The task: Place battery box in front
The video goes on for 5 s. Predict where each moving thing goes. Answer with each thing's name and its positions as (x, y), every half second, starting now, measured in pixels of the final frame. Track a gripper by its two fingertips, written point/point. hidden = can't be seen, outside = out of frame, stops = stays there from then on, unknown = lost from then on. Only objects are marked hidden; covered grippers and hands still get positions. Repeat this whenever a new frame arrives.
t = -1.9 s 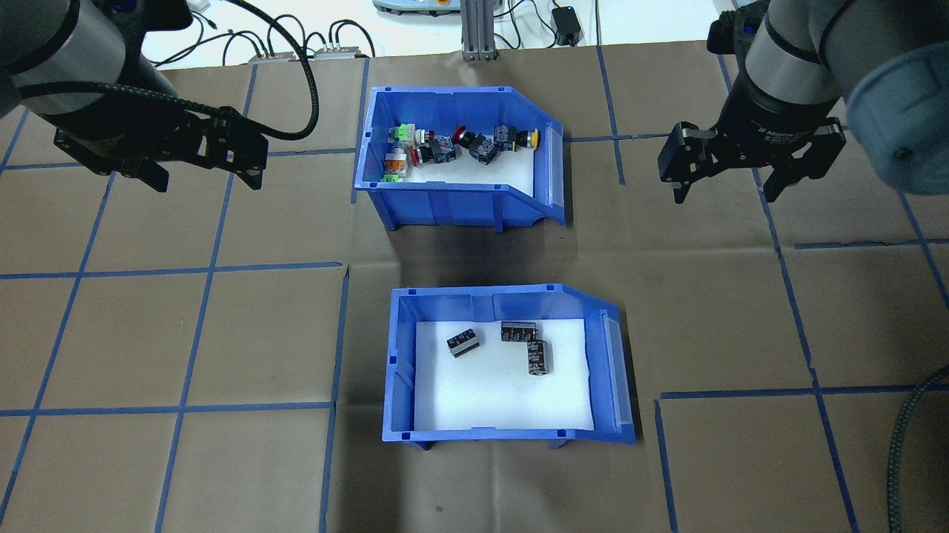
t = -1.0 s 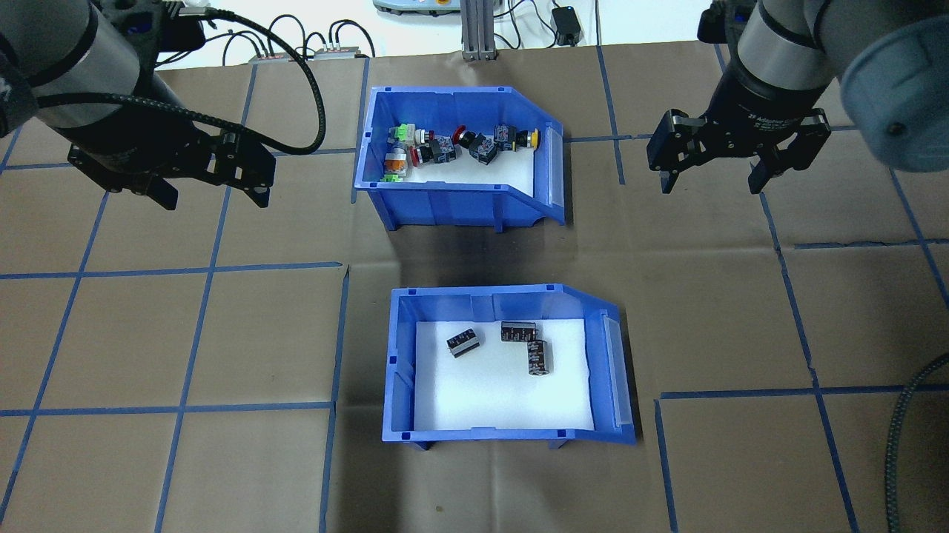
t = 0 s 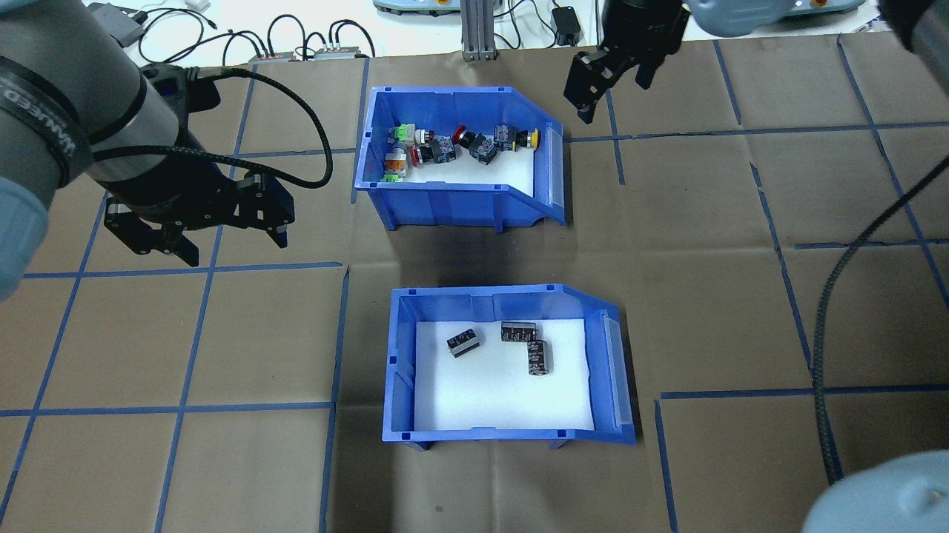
blue bin with black batteries: (507, 366) (507, 366) (507, 366) (507, 366) (507, 366) (507, 366) (507, 366) (504, 355) (470, 322) (404, 259) (356, 198)
blue bin with colored push buttons: (461, 157) (461, 157) (461, 157) (461, 157) (461, 157) (461, 157) (460, 146) (538, 93) (655, 66) (781, 93) (820, 159)
robot's left gripper: (199, 258)/(280, 241) (251, 352)/(314, 300) (343, 431)/(374, 362) (409, 470)/(424, 398) (435, 482)/(446, 410) (468, 478)/(475, 413) (483, 458)/(484, 443) (496, 431)/(496, 431) (467, 398)/(467, 398) (398, 332)/(398, 332) (341, 262)/(341, 262)
robot's right gripper: (583, 118)/(636, 87) (474, 130)/(503, 83) (422, 181)/(438, 133) (410, 214)/(422, 168) (419, 228)/(429, 191) (435, 208)/(436, 206) (439, 182)/(439, 182) (502, 119)/(502, 119) (654, 77)/(654, 77) (800, 112)/(800, 112) (838, 197)/(838, 197)

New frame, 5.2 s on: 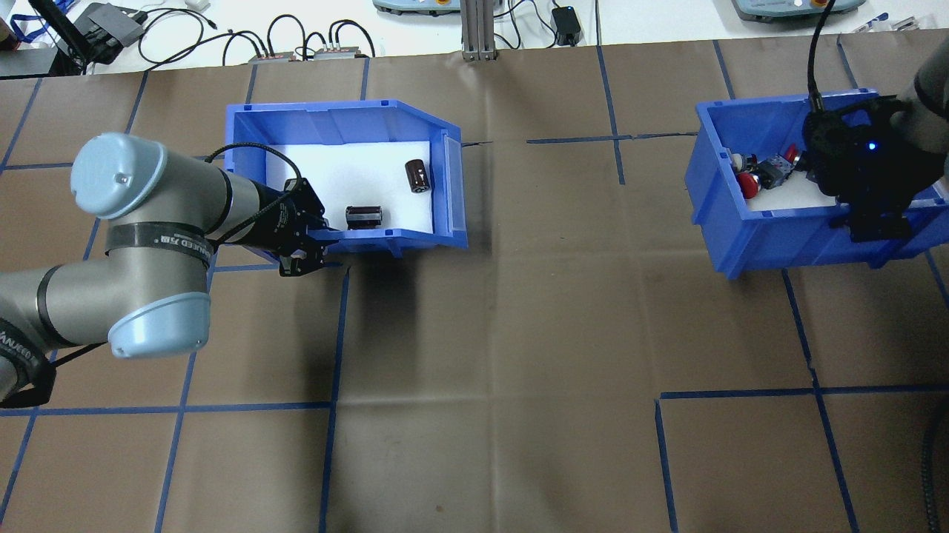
blue bin with black batteries: (346, 179) (402, 136) (463, 122) (475, 146) stops
blue bin with colored push buttons: (821, 182) (819, 200) (814, 216) (800, 248) (761, 280) (693, 306) (612, 327) (547, 334) (540, 333) (544, 335) (543, 344)
robot's left gripper: (336, 241)/(336, 241) (386, 192)/(386, 192) (451, 175)/(451, 173) (464, 198)/(467, 153) (454, 202)/(457, 150) (376, 204)/(397, 149) (254, 210)/(319, 172) (201, 183)/(280, 186) (172, 187)/(256, 197) (168, 188)/(251, 199) (179, 188)/(260, 200)
robot's right gripper: (836, 224)/(835, 224) (832, 251)/(831, 250) (827, 262)/(827, 261) (811, 296)/(810, 295) (763, 334)/(763, 334) (683, 364)/(683, 363) (600, 389)/(600, 389) (536, 400)/(536, 399) (526, 401)/(526, 399) (528, 428)/(527, 373) (527, 431)/(526, 361)

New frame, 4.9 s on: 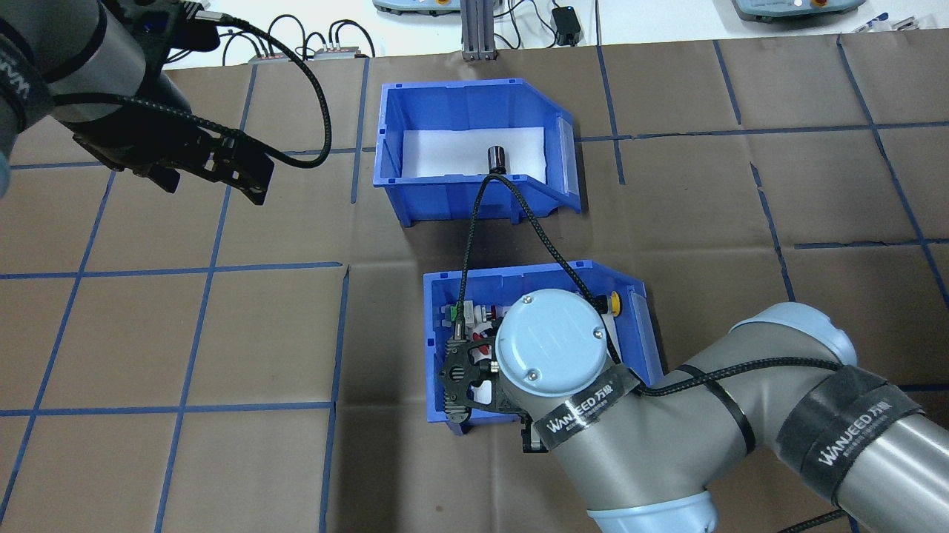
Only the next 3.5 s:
robot's left gripper: (177, 185)/(259, 197) (181, 197)/(262, 208) (183, 199)/(264, 209) (182, 196)/(263, 205) (177, 206)/(260, 210) (177, 214)/(261, 217) stops
robot's right gripper: (528, 434)/(527, 365) (526, 402)/(527, 330) (571, 306)/(591, 239) (630, 188)/(696, 151) (635, 152)/(711, 140) (638, 170)/(715, 165) (654, 168)/(733, 164) (659, 167)/(739, 163)

